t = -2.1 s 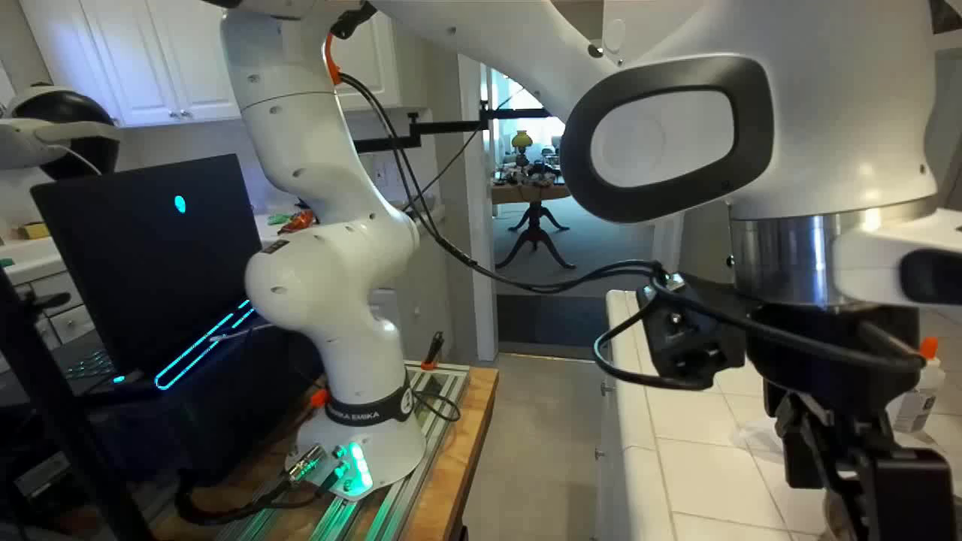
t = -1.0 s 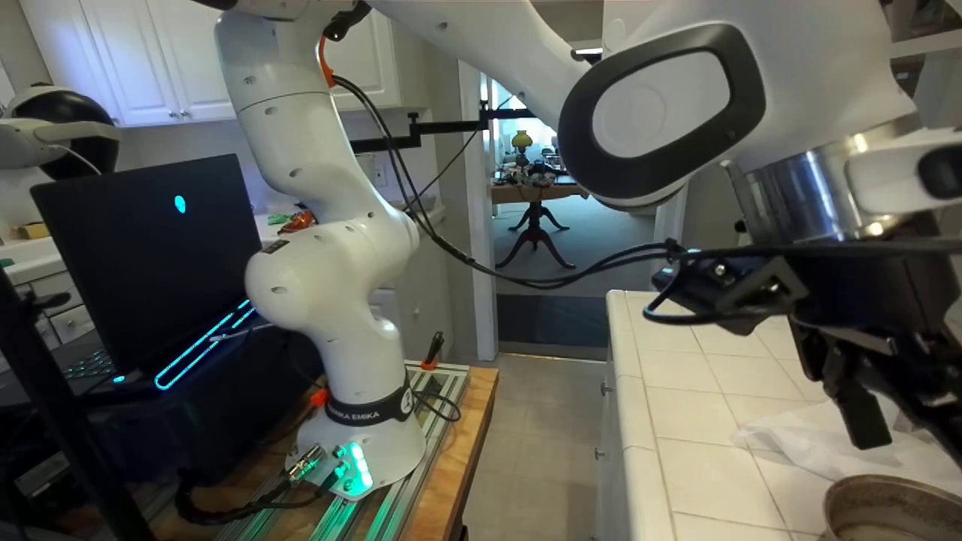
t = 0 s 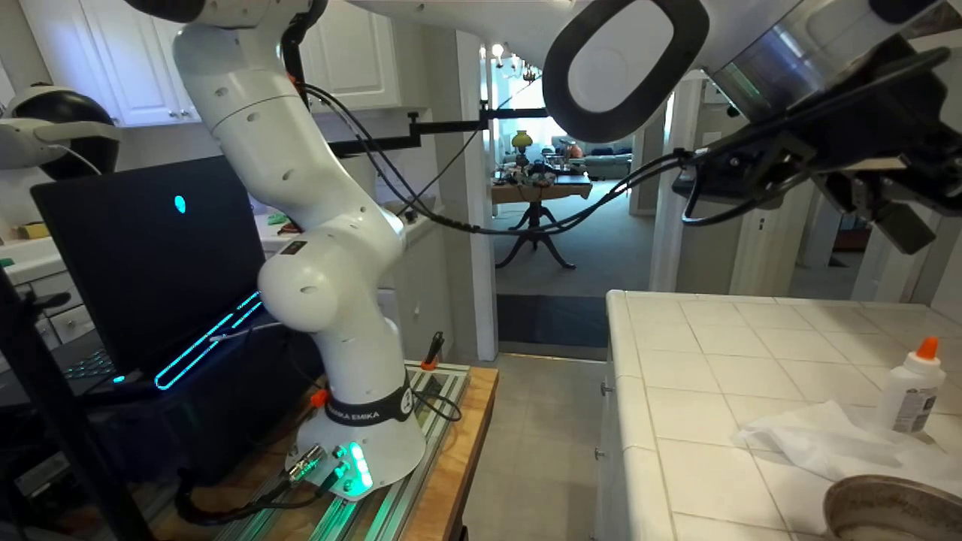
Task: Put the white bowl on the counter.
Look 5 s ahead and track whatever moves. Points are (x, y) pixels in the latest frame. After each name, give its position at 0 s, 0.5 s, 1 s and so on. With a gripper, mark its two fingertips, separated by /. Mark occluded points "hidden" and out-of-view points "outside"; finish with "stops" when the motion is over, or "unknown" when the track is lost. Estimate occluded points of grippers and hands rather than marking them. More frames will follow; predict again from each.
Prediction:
gripper: outside/(926, 248) outside/(927, 246) outside/(946, 212) outside/(951, 183) outside outside outside outside outside outside/(950, 20) outside/(942, 19)

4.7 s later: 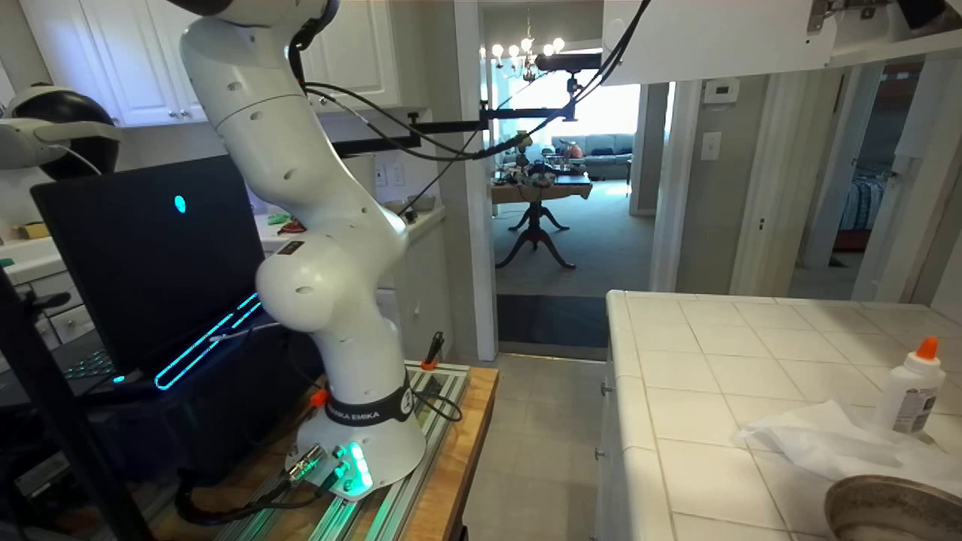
gripper: outside/(940, 19) outside/(939, 22) outside/(929, 9) outside outside outside outside outside outside outside outside

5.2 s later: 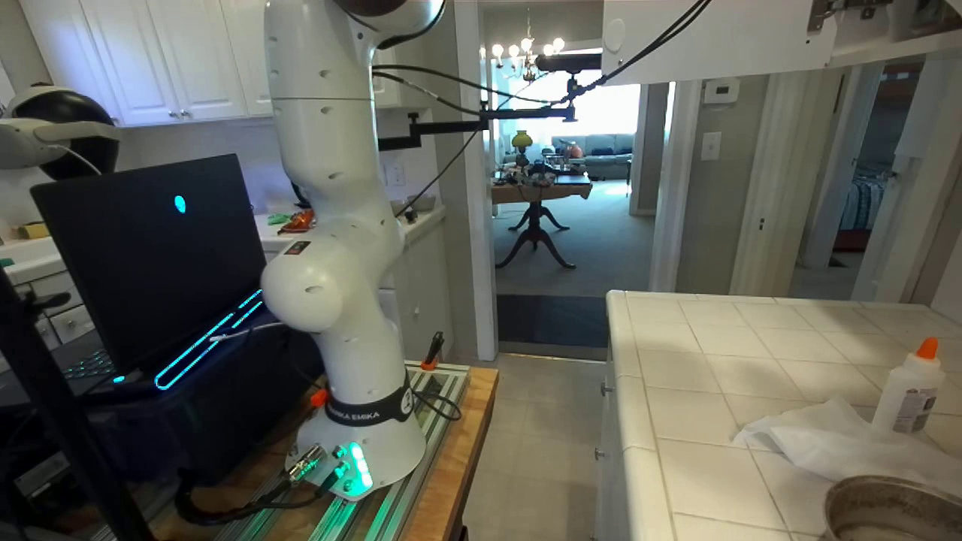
white fluted paper bowl: hidden hidden hidden hidden hidden (931, 28) (891, 71) (879, 96) (857, 143) (832, 187) (807, 231)
gripper: outside outside outside outside outside outside outside (932, 68)/(931, 68) (898, 126)/(897, 126) (865, 181)/(865, 180) (837, 226)/(837, 225)

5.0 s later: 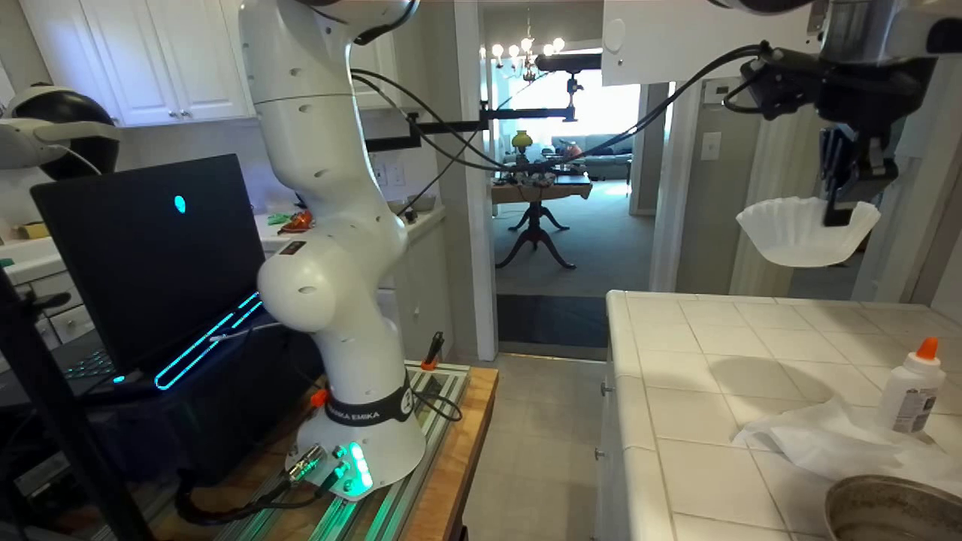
white fluted paper bowl: (807, 231) (810, 268) (809, 293) (799, 307) (805, 324) (809, 338) (812, 351) (810, 357) (811, 365) (812, 375) (813, 380)
gripper: (837, 226)/(837, 225) (838, 265)/(838, 265) (831, 293)/(831, 293) (818, 311)/(818, 310) (827, 327)/(826, 327) (829, 342)/(829, 341) (830, 355)/(830, 354) (828, 362)/(828, 362) (835, 372)/(826, 356) (849, 382)/(827, 343) (856, 385)/(836, 344)

